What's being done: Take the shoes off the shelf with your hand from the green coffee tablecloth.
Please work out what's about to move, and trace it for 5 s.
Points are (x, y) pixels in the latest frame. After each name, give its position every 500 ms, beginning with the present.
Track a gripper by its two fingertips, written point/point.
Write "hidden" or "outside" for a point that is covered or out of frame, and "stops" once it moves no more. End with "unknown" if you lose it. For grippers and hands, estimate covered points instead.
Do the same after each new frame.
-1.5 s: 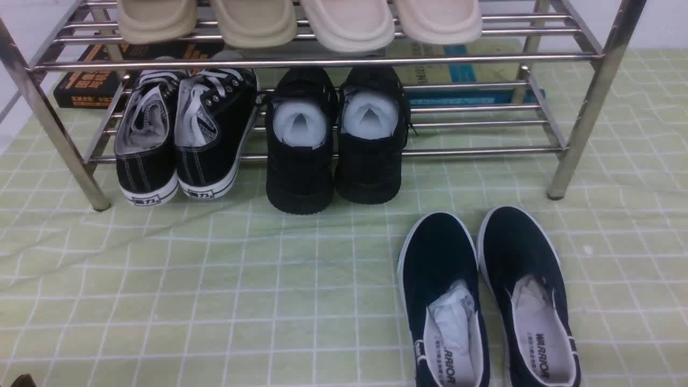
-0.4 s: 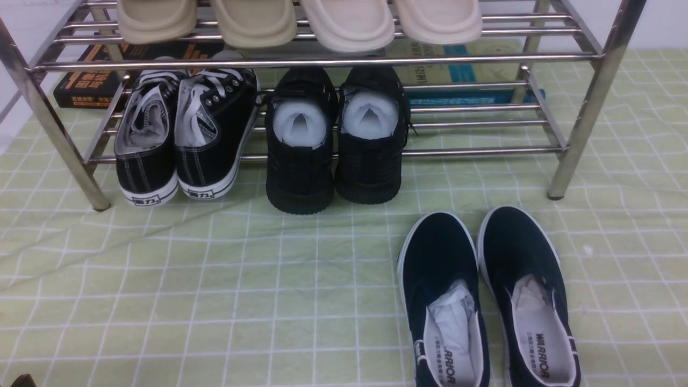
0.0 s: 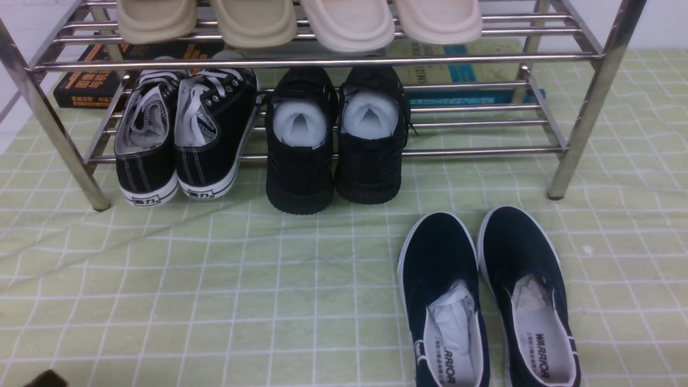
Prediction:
black canvas sneaker with white laces: (149, 132) (149, 132) (149, 132) (149, 132) (149, 132) (147, 132) (140, 147) (91, 248) (113, 293) (118, 300) (116, 302)
robot's left gripper: outside outside/(75, 377) (22, 324)/(22, 324) (56, 178)/(66, 174) (85, 130)/(120, 121) (114, 135)/(144, 128) (110, 141)/(111, 141) (35, 211)/(36, 211) (77, 305)/(78, 304) (52, 299)/(95, 287) (64, 178)/(92, 169)

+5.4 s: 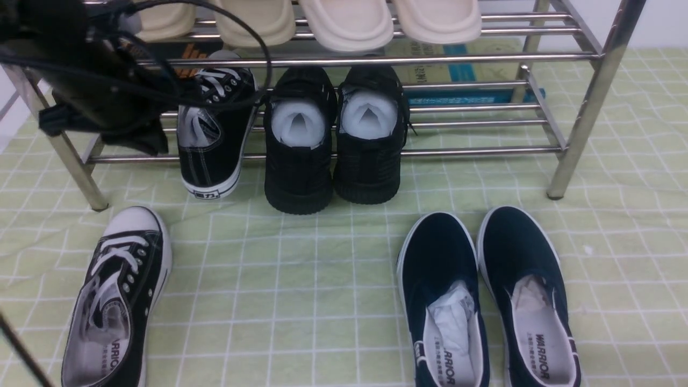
black canvas sneaker with white laces: (216, 128) (216, 128) (206, 152) (187, 233) (206, 276) (224, 287) stops
robot's left gripper: (158, 146)/(163, 144) (169, 132)/(200, 123) (164, 152)/(165, 151) (143, 240)/(145, 239) (165, 286)/(166, 285) (174, 282)/(190, 277) (101, 255)/(107, 256) (72, 296)/(72, 296) (66, 327)/(66, 327) (30, 353)/(33, 353) outside

